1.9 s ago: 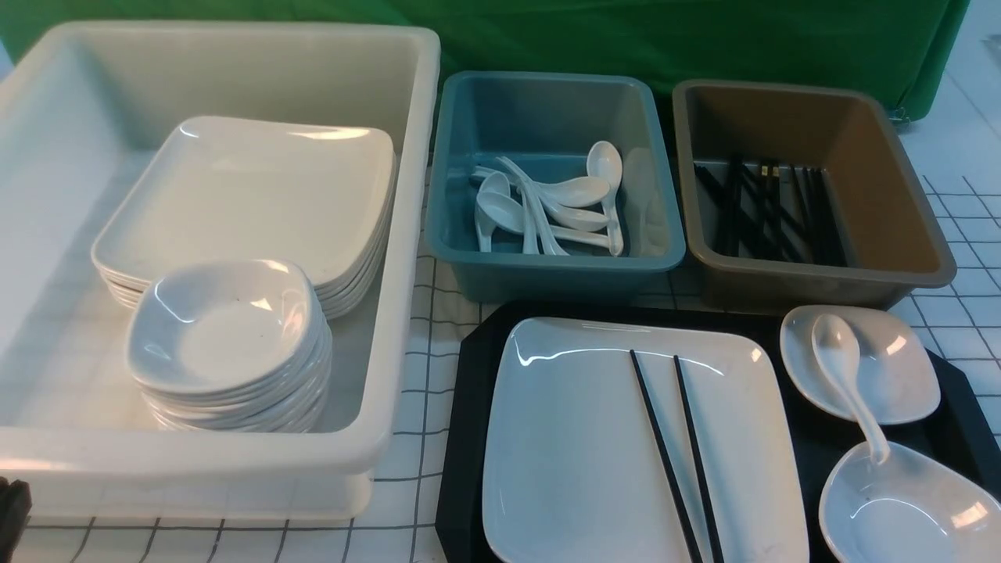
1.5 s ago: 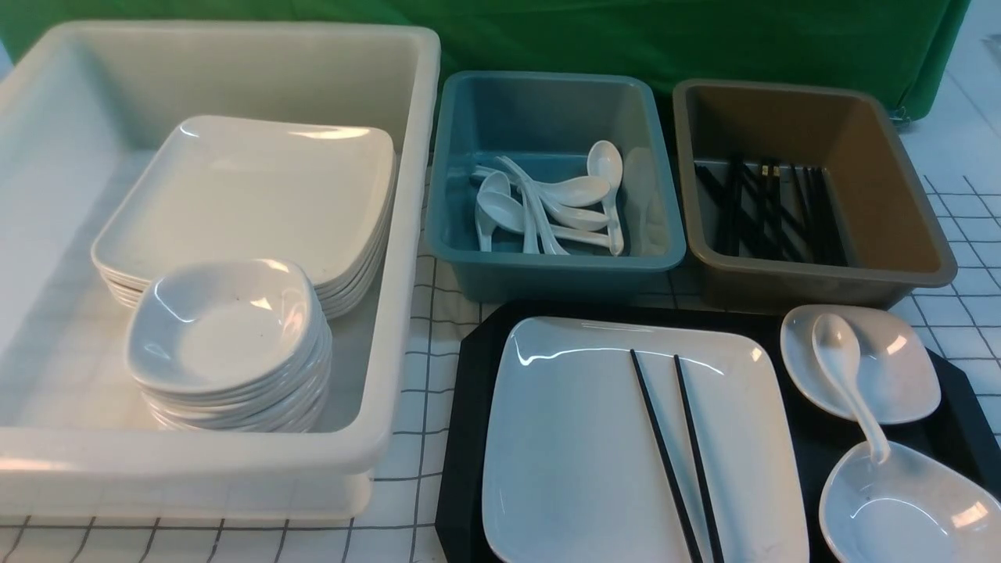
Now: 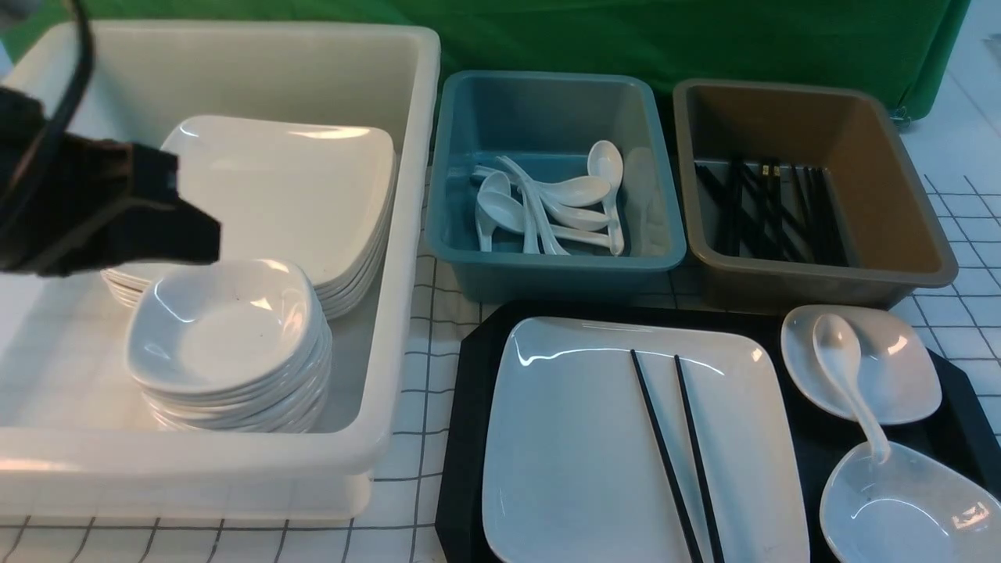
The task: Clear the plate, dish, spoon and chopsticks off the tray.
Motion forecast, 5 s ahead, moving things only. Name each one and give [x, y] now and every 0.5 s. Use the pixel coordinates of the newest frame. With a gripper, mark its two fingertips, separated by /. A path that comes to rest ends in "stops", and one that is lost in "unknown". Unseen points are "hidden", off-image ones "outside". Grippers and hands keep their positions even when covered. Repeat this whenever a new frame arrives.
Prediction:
white soup spoon: [846, 377] [846, 377] [846, 377] [833, 347] [819, 318] [718, 191] [631, 202] [561, 211] hidden hidden hidden
black chopstick: [666, 460] [666, 460] [666, 460] [666, 460] [666, 460] [666, 460] [666, 460] [666, 460] [666, 460] [666, 460] [701, 463]
robot's left gripper: [209, 235]/[213, 235] [510, 399]/[510, 399] [718, 298]/[719, 298] [722, 316]/[723, 316] [675, 291]/[676, 291] [480, 219]/[481, 219] [488, 267]/[489, 267] [518, 321]/[519, 321] [576, 444]/[577, 445] [562, 439]/[563, 440] [564, 435]/[565, 436]
robot's right gripper: outside [900, 353]/[902, 352] [846, 381]/[902, 382] [842, 402]/[860, 402] [866, 374]/[885, 374] [708, 213]/[725, 211] [603, 146]/[631, 148] [665, 169]/[673, 168] [695, 435]/[753, 413] [669, 532]/[726, 508] [723, 522]/[736, 514]

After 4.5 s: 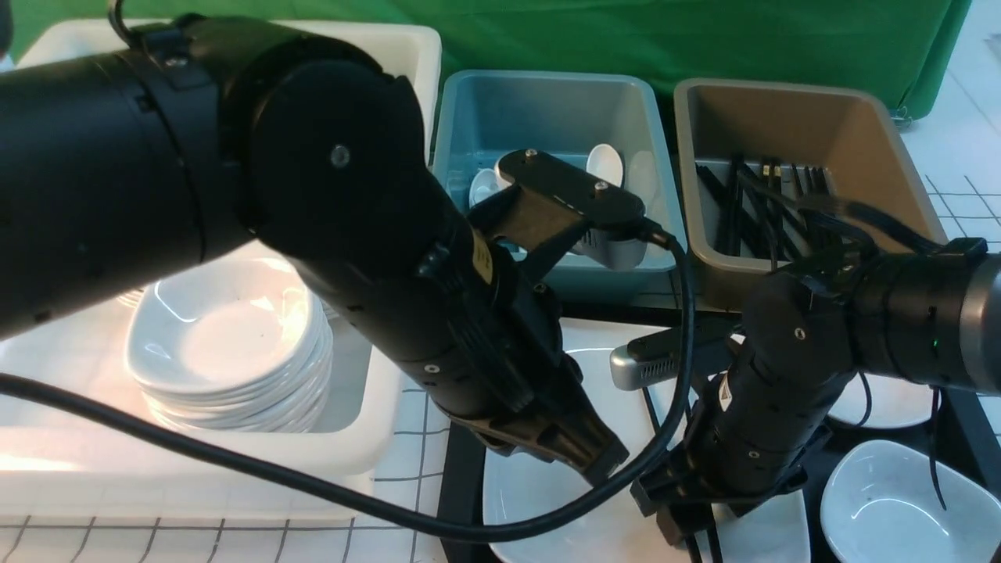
black chopstick: [666, 460] [701, 463] [827, 138] [823, 122] [793, 198] [787, 213] [787, 213] [787, 213] [787, 213] [787, 213] hidden
black chopstick: [699, 463] [705, 464] [832, 139] [829, 125] [799, 198] [793, 213] [793, 213] [793, 213] [793, 213] [793, 213] hidden
small white dish: [912, 510] [912, 510] [912, 510] [912, 510] [912, 510] [912, 505] [912, 499] [923, 488] [882, 339] [497, 106] [261, 213]
robot's left gripper: [562, 439]/[563, 440] [564, 435]/[565, 436] [684, 197]/[686, 198] [696, 181]/[697, 182] [662, 261]/[664, 261] [609, 445]/[610, 446] [622, 452]/[623, 453] [622, 452]/[623, 453] [575, 352]/[576, 353] [79, 127]/[80, 128] outside
robot's right gripper: [669, 532]/[726, 508] [723, 522]/[736, 514] [808, 174]/[823, 172] [808, 147]/[828, 146] [831, 230]/[850, 229] [834, 538]/[886, 515] outside/[884, 555] outside/[880, 557] [872, 346]/[878, 343] [494, 112]/[498, 109] [206, 234]/[211, 230]

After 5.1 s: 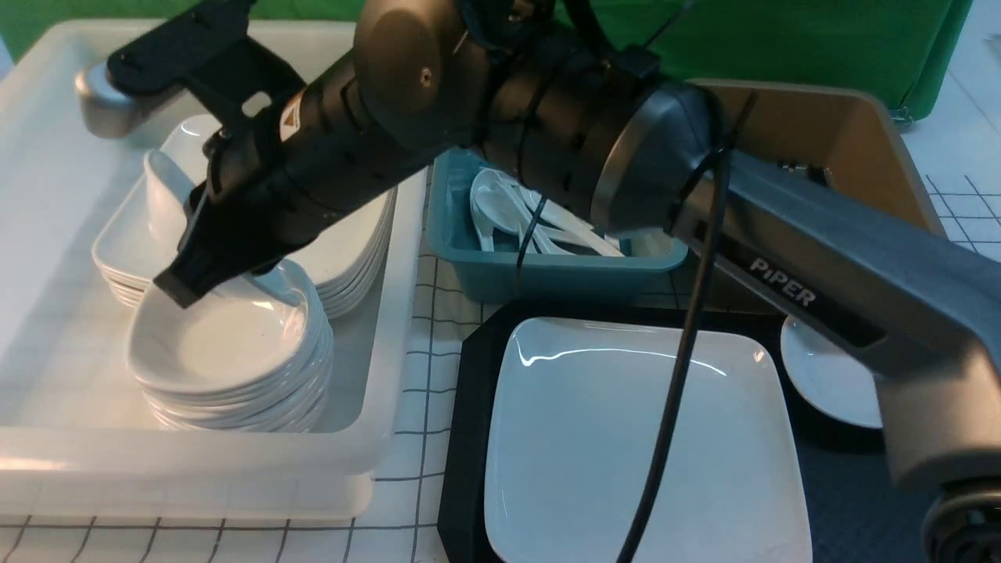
small white dish: [214, 235] [208, 282] [211, 322] stops
small white dish: [860, 366] [860, 366] [860, 366] [860, 366] [860, 366] [866, 366] [791, 301] [582, 131] [230, 203] [197, 314] [204, 313]
robot's left gripper: outside outside [189, 179]/[191, 179] [489, 394]/[490, 394] [529, 427]/[530, 428] [529, 425]/[530, 426] [528, 384]/[529, 385] [288, 173]/[290, 174] outside outside [26, 235]/[28, 234]
robot's right gripper: [199, 256]/[203, 251] [192, 300]/[226, 264] [422, 126]/[435, 114] [799, 342]/[829, 324] [809, 405]/[855, 372] [814, 433]/[835, 414] [844, 381]/[848, 378] [563, 151]/[567, 148] [215, 248]/[219, 243] [174, 321]/[199, 284] [282, 252]/[316, 202]

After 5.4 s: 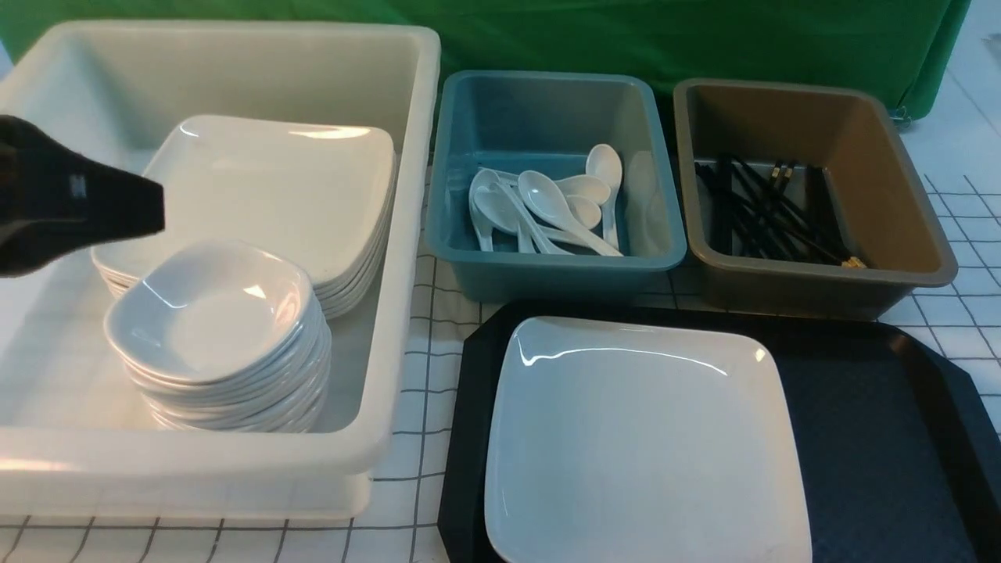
large white square plate: [644, 449] [644, 449] [644, 449] [644, 449] [648, 454] [680, 429] [630, 274] [518, 110] [280, 54] [254, 105] [274, 147]
robot's left gripper: [149, 201]/[150, 201] [322, 285]/[323, 285] [424, 367]/[425, 368] [414, 362]/[415, 363] [412, 356]/[413, 357] [406, 348]/[407, 348] [292, 214]/[293, 215] [48, 131]/[49, 131] [46, 131]/[48, 131] [43, 138]/[45, 138] [44, 138]/[45, 138]
robot's right gripper: outside [943, 287]/[986, 291] [773, 367]/[823, 372] [725, 357]/[774, 359] [738, 367]/[759, 366] [787, 305]/[792, 304] [845, 153]/[850, 152] outside outside outside [372, 11]/[398, 10]

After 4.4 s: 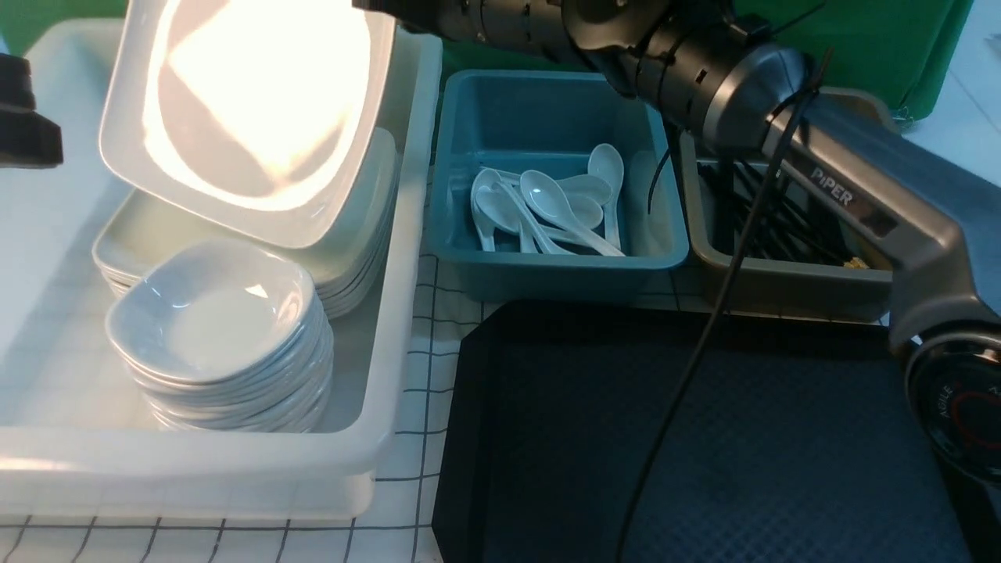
large white square plate: [250, 97] [270, 138] [271, 165] [258, 183] [246, 200] stops
robot's left gripper: [43, 137]/[45, 137] [44, 138]/[45, 138] [46, 146]/[47, 146] [57, 186]/[58, 186] [90, 297]/[91, 297] [135, 301]/[136, 301] [122, 253]/[123, 252] [159, 66]/[161, 66] [148, 237]/[149, 238] [128, 360]/[130, 360] [121, 349]/[123, 350]
robot's right gripper: outside [375, 16]/[391, 15] [366, 17]/[397, 13] outside outside outside outside outside outside outside outside

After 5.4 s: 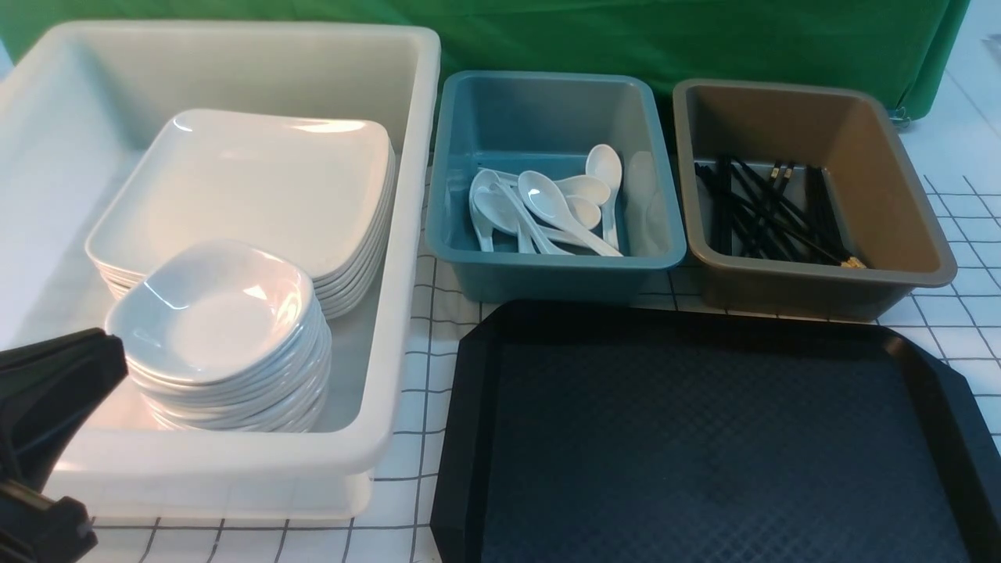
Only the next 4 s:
robot's left gripper: [111, 350]/[113, 351] [57, 380]/[59, 381] [8, 501]/[10, 501] stops

